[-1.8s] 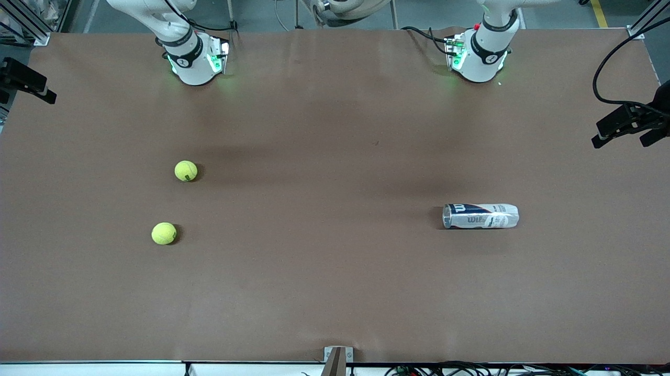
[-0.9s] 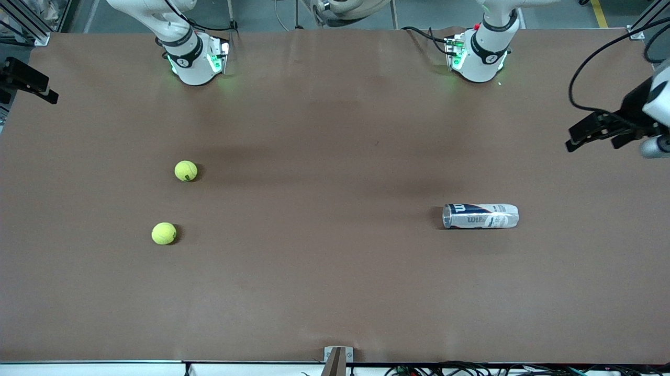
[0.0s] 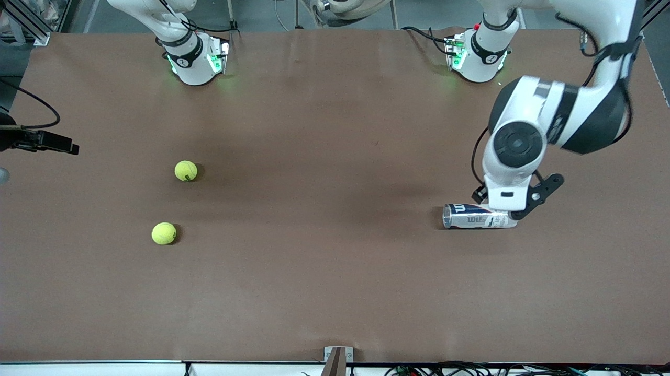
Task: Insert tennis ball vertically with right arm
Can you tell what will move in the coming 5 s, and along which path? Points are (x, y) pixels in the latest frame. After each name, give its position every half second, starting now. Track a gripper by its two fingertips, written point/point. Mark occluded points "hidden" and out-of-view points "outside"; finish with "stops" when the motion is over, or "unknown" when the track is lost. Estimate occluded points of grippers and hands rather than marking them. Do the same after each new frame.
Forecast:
robot's left gripper: (485, 193)/(512, 169) (487, 211)/(502, 182) (502, 228)/(503, 198) (499, 229)/(494, 200) (493, 226)/(489, 199) (491, 227)/(487, 200) (493, 227)/(490, 200) (491, 224)/(490, 197) (491, 222)/(489, 196) (491, 222)/(489, 197) (491, 221)/(490, 202)
robot's right gripper: (38, 147)/(76, 150) (59, 151)/(94, 157) (103, 158)/(133, 163) (133, 166)/(161, 170) (156, 167)/(182, 173) (164, 170)/(189, 175) (168, 168)/(192, 174) (170, 167)/(194, 173) (175, 169)/(192, 173) stops

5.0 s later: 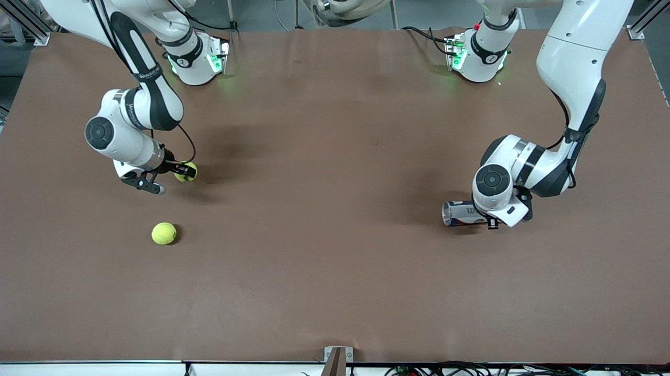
yellow tennis ball: (185, 171) (192, 173) (217, 171) (243, 169) (274, 165) (295, 163) (317, 183) (329, 193) (337, 199) stops
clear tennis ball can with blue and white label: (478, 213) (463, 213) (431, 214) (399, 215) (372, 210) (360, 211) (355, 209) (352, 208) (351, 207) (351, 207) (345, 205)
robot's left gripper: (491, 221)/(490, 202) (477, 221)/(475, 203) (449, 222)/(446, 204) (413, 227)/(410, 209) (385, 226)/(382, 208) (371, 227)/(365, 210) (367, 227)/(361, 210) (361, 223)/(356, 206) stops
robot's right gripper: (176, 169)/(192, 174) (183, 169)/(198, 177) (205, 168)/(220, 179) (235, 164)/(247, 177) (268, 157)/(275, 175) (292, 154)/(297, 174) (315, 172)/(318, 194) (328, 188)/(330, 210) (333, 184)/(336, 207) (328, 179)/(332, 212) (264, 194)/(278, 224)

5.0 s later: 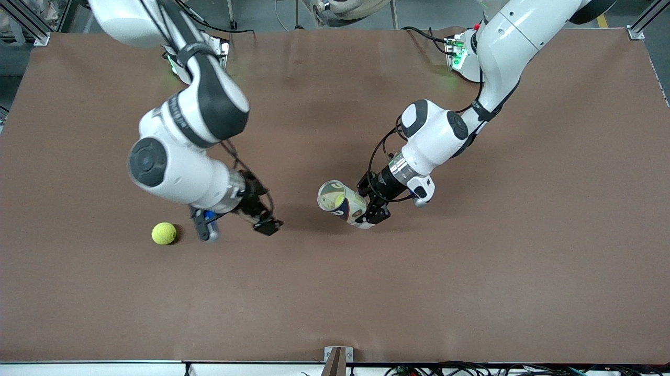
yellow tennis ball: (163, 233) (163, 233) (163, 233) (163, 233) (163, 233) (162, 233) (169, 226) (211, 197) (265, 187) (320, 182) (333, 189)
robot's left gripper: (357, 222)/(351, 205) (350, 223)/(345, 207) (345, 222)/(341, 206) (342, 222)/(340, 206) (338, 224)/(336, 207) (335, 227)/(333, 210) stops
robot's right gripper: (266, 193)/(280, 223) (172, 207)/(193, 227) (136, 224)/(161, 236) (129, 232)/(155, 240) (143, 231)/(167, 238) (147, 231)/(168, 237) (155, 228)/(171, 233) (197, 195)/(212, 206) (271, 163)/(284, 179) (314, 173)/(324, 192) (323, 184)/(332, 203)

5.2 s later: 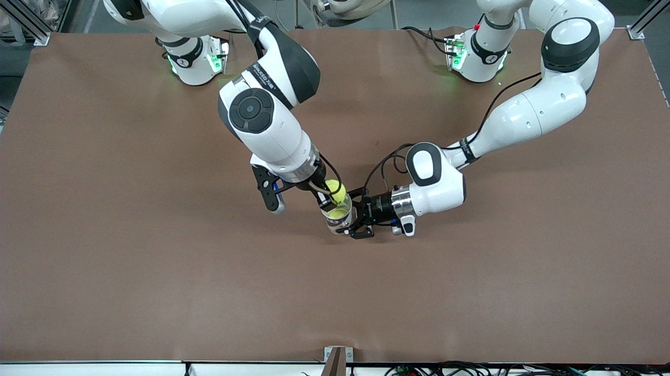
yellow tennis ball: (334, 191) (335, 193) (336, 198) (337, 206) (336, 210) (339, 211) (342, 212) stops
robot's left gripper: (336, 231)/(334, 209) (335, 230)/(333, 208) (335, 230)/(333, 208) (336, 230)/(333, 208) (337, 231)/(335, 209) (340, 233)/(339, 211) (341, 234)/(340, 211) (344, 236)/(342, 209) (349, 240)/(347, 212) (356, 237)/(355, 208) (369, 232)/(369, 203)
robot's right gripper: (323, 185)/(333, 204) (324, 186)/(334, 205) (325, 191)/(334, 210) (324, 186)/(337, 215) (282, 197)/(298, 226) (184, 209)/(209, 231) (126, 206)/(154, 218) (59, 194)/(93, 197) (6, 170)/(47, 173) (16, 163)/(55, 165) (16, 144)/(58, 143)

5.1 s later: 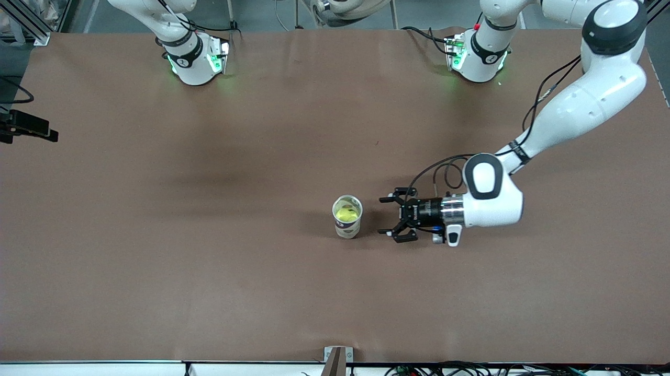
robot's left gripper: (377, 231)/(378, 202) (419, 226)/(426, 200) (462, 225)/(477, 202) (498, 230)/(515, 209) (531, 226)/(556, 208) (588, 195)/(623, 182) (617, 159)/(662, 154) (616, 160)/(663, 156) (615, 149)/(660, 146) (612, 143)/(657, 140) (611, 143)/(656, 140)
robot's right gripper: (14, 140)/(57, 138) (9, 131)/(53, 130) (3, 118)/(47, 117) (0, 105)/(46, 104) (3, 102)/(48, 101) outside/(45, 95) stops

